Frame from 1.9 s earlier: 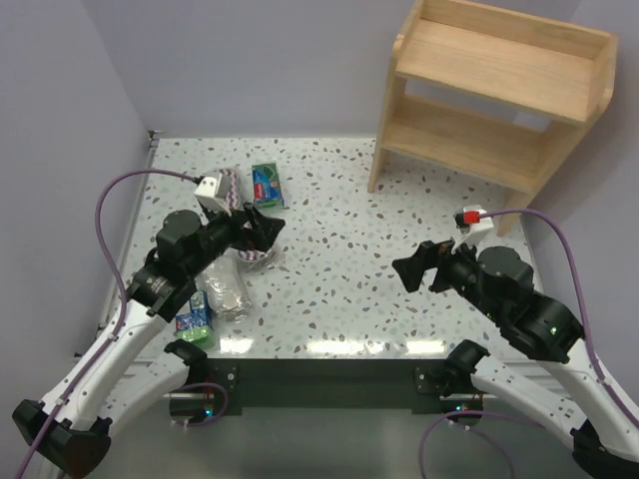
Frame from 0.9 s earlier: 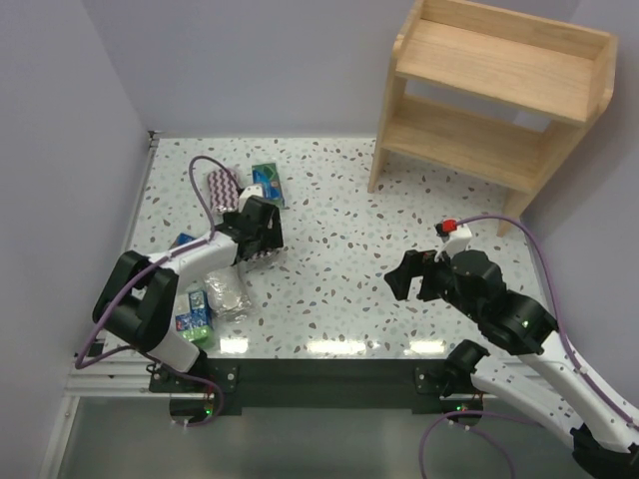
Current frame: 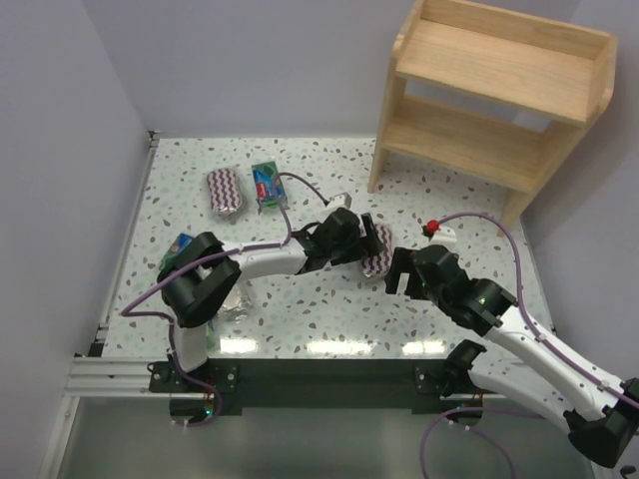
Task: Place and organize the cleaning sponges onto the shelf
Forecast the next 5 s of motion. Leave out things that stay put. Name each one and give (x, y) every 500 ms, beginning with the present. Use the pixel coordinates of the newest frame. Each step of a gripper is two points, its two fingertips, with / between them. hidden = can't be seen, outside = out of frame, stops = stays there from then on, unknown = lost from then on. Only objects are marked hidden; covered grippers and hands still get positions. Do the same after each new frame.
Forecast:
purple zigzag sponge pack: (376, 250) (376, 249) (376, 249) (376, 249) (386, 241) (425, 198) (458, 154) (439, 117) (424, 110) (416, 111) (420, 115)
robot's left gripper: (353, 254)/(382, 247) (332, 249)/(361, 242) (288, 265)/(318, 257) (276, 276)/(307, 268) (271, 278)/(302, 269) (269, 278)/(300, 270) (267, 279)/(298, 270) (264, 280)/(294, 271) (258, 283)/(288, 273) stops
robot's right gripper: (387, 277)/(422, 280) (380, 278)/(411, 289) (374, 265)/(389, 287) (373, 265)/(384, 290) (380, 268)/(380, 269) (414, 229)/(414, 229) (452, 183)/(452, 183) (430, 142)/(430, 142) (403, 125)/(404, 125) (400, 132)/(400, 132) (396, 119)/(397, 141)

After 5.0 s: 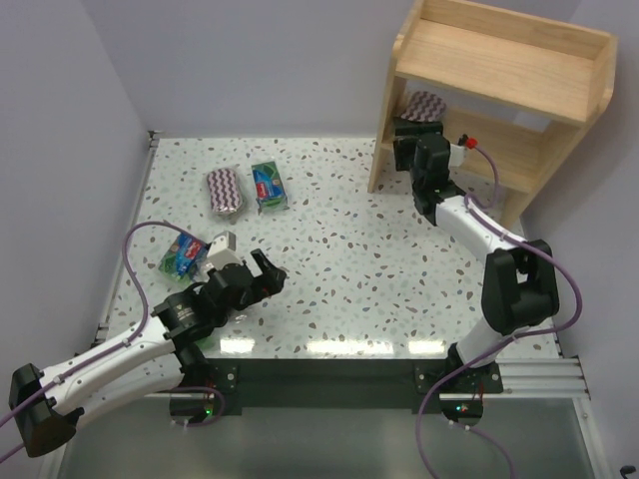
purple zigzag sponge pack: (226, 286) (226, 286) (226, 286) (254, 280) (312, 283) (328, 282) (329, 280) (312, 276) (304, 273) (326, 283) (344, 287)
robot's left gripper: (254, 283)/(283, 273) (246, 284)/(276, 272) (211, 292)/(242, 276) (251, 271)/(267, 266) (309, 283)/(312, 282) (304, 278)/(322, 273) (276, 279)/(299, 274) (259, 273)/(283, 268) (276, 261)/(287, 261) (313, 272)/(315, 272) (343, 289)/(343, 289)
robot's right gripper: (396, 119)/(397, 141) (400, 146)/(403, 171) (367, 244)/(388, 254) (367, 260)/(390, 266) (373, 268)/(398, 272) (362, 280)/(386, 280) (352, 283)/(376, 281) (323, 272)/(346, 268) (332, 261)/(357, 258) (348, 281)/(375, 279) (353, 285)/(381, 283)

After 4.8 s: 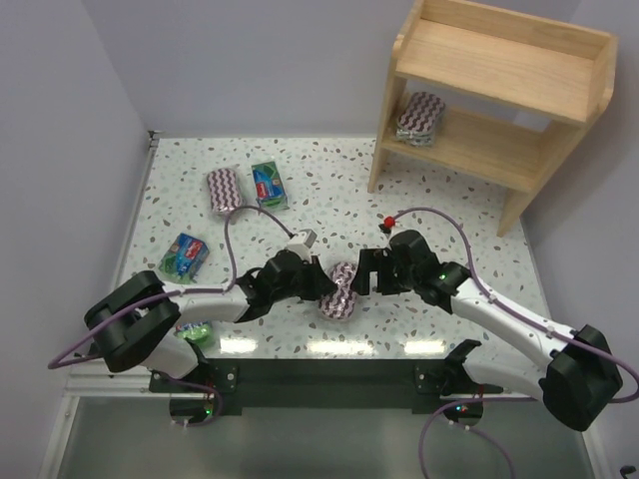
purple zigzag sponge pack: (340, 290) (350, 280) (354, 271) (355, 269) (351, 269) (339, 266) (341, 265) (341, 263) (354, 249) (422, 210) (483, 173)
robot's left gripper: (335, 286)/(336, 286) (353, 283)/(353, 283) (338, 259)/(338, 259) (330, 255)/(330, 255) (329, 288)/(329, 288) (334, 292)/(334, 292) (345, 286)/(345, 286) (344, 285)/(344, 285) (332, 282)/(332, 282) (297, 259)/(297, 259) (290, 265)/(290, 265)
robot's right gripper: (352, 285)/(379, 283) (358, 284)/(387, 283) (363, 282)/(393, 285) (394, 270)/(394, 270) (367, 259)/(367, 259) (341, 234)/(366, 236) (366, 265)/(391, 273) (352, 265)/(369, 270) (367, 266)/(367, 266) (436, 216)/(436, 216) (491, 196)/(491, 198)

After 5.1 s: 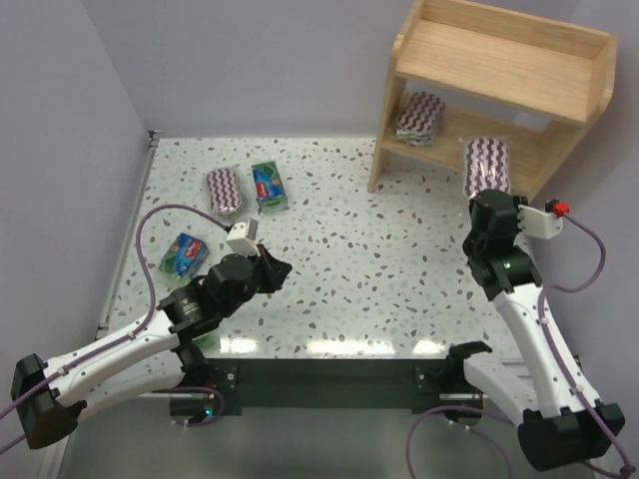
purple zigzag sponge pack: (487, 170) (478, 142) (466, 126) (462, 122) (468, 129) stops
purple zigzag sponge pack: (225, 191) (225, 191) (225, 191) (225, 191) (225, 191) (225, 191) (225, 190) (229, 188) (270, 236) (315, 261) (346, 264)
robot's left gripper: (289, 265)/(289, 265) (281, 268)/(281, 268) (275, 270)/(275, 270) (275, 271)/(275, 271) (268, 270)/(277, 269) (228, 232)/(250, 223) (200, 200)/(224, 187) (219, 198)/(224, 195) (258, 244)/(258, 243) (302, 280)/(302, 280) (358, 281)/(364, 275)
robot's right gripper: (489, 192)/(490, 193) (478, 158)/(478, 159) (467, 146)/(467, 147) (457, 132)/(456, 152) (476, 129)/(473, 159) (429, 174)/(441, 193) (401, 243)/(421, 251) (396, 259)/(415, 266) (392, 265)/(410, 273) (383, 278)/(401, 286) (373, 286)/(393, 292)

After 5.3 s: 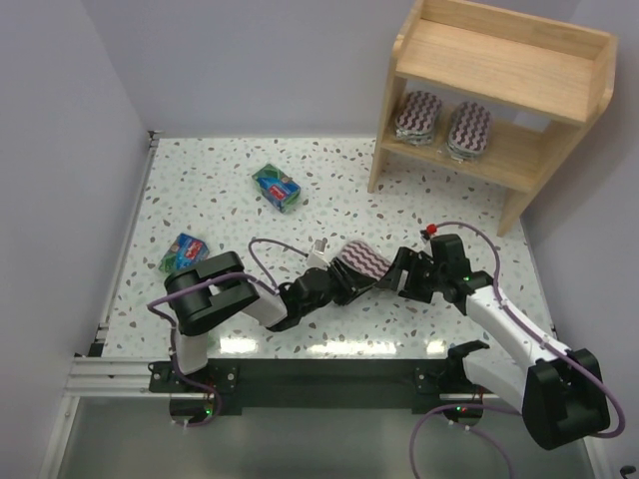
purple zigzag sponge pack: (364, 263) (363, 266) (369, 261) (384, 245) (431, 187) (491, 149) (516, 140) (522, 139) (517, 139) stops
robot's left gripper: (371, 284)/(376, 279) (365, 291)/(369, 287) (371, 292)/(374, 289) (344, 269)/(354, 265) (296, 259)/(310, 255) (293, 266)/(307, 263) (292, 271)/(306, 268) (290, 274)/(305, 271) (288, 274)/(304, 271) (261, 257)/(287, 248) (255, 205)/(278, 195)
robot's right gripper: (378, 284)/(399, 292) (381, 273)/(396, 284) (382, 274)/(383, 275) (406, 257)/(407, 257) (455, 199)/(455, 200) (505, 172)/(505, 173) (534, 162)/(534, 163) (526, 161)/(526, 162) (522, 150)/(523, 167) (524, 145)/(528, 172) (429, 221)/(444, 235)

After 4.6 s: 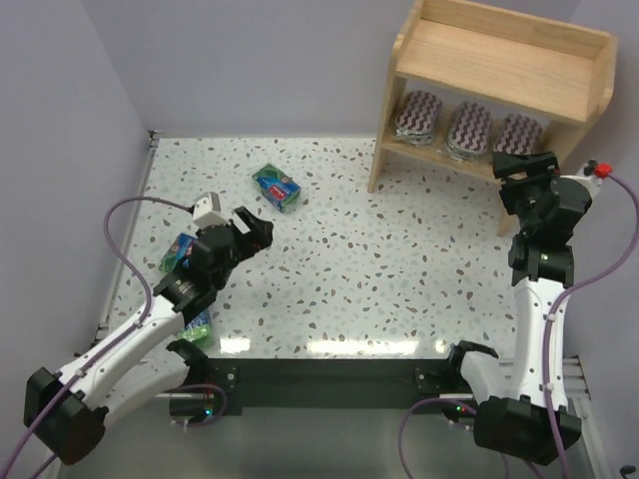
blue and green sponge pack: (277, 187) (279, 187) (283, 187) (303, 213) (329, 245) (336, 261) (342, 267) (343, 275) (340, 278) (341, 276) (366, 225)
robot's left gripper: (244, 236)/(271, 224) (261, 200)/(282, 191) (271, 192)/(278, 188) (287, 213)/(287, 213) (322, 252)/(322, 252) (328, 268)/(328, 268) (336, 276)/(336, 276) (342, 288)/(342, 288) (344, 292)/(344, 292) (326, 282)/(342, 276) (274, 257)/(294, 249)
robot's right gripper: (496, 154)/(505, 177) (419, 231)/(436, 242) (409, 250)/(425, 260) (377, 253)/(393, 262) (346, 264)/(362, 274) (342, 272)/(358, 284) (345, 278)/(360, 289) (352, 279)/(366, 289) (354, 278)/(360, 282) (361, 272)/(363, 273) (388, 221)/(388, 222)

